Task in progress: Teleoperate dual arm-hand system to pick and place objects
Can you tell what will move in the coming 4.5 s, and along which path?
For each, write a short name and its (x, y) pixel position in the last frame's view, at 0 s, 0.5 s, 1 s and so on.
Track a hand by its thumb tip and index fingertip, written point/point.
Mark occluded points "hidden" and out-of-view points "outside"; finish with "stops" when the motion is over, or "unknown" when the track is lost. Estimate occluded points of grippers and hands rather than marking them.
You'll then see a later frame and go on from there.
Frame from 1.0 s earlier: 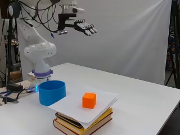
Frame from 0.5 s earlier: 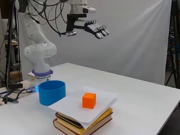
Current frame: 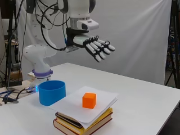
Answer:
orange cube: (89, 101) (88, 101) (87, 101) (77, 79) (66, 58) (58, 52) (55, 68) (55, 79) (55, 93) (55, 93)
five-fingered robot hand: (114, 50)/(110, 53) (103, 74)/(101, 76) (92, 99)/(93, 100) (81, 78)/(83, 80) (70, 57)/(73, 59) (62, 52)/(64, 54) (59, 67)/(60, 69) (63, 68)/(62, 71) (71, 53)/(67, 57) (75, 35)/(72, 34)

